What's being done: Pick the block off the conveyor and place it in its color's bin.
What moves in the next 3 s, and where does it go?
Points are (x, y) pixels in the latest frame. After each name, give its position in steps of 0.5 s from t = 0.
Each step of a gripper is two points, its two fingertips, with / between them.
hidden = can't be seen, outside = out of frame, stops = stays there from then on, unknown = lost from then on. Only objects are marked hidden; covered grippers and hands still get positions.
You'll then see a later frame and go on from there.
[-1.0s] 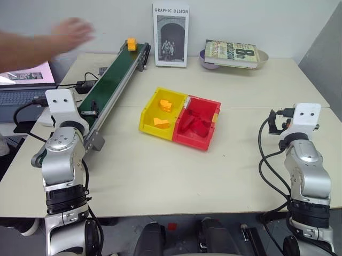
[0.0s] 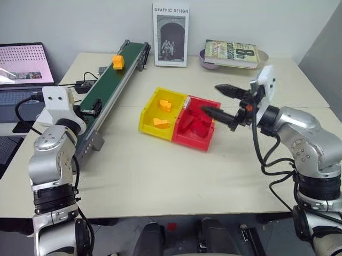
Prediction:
yellow-orange toy block: (118, 62) (110, 74) (101, 86) (90, 100) (78, 114) (141, 79) (158, 119)
left gripper: (99, 100)/(66, 99) (100, 102)/(68, 101) (103, 103)/(71, 102) (98, 106)/(72, 106) (87, 111)/(70, 113) (152, 81)/(134, 78) (174, 105)/(164, 96)
right gripper: (200, 107)/(215, 87) (194, 116)/(206, 94) (189, 118)/(201, 95) (187, 118)/(199, 96) (188, 117)/(199, 94) (198, 130)/(214, 108) (205, 132)/(224, 113)

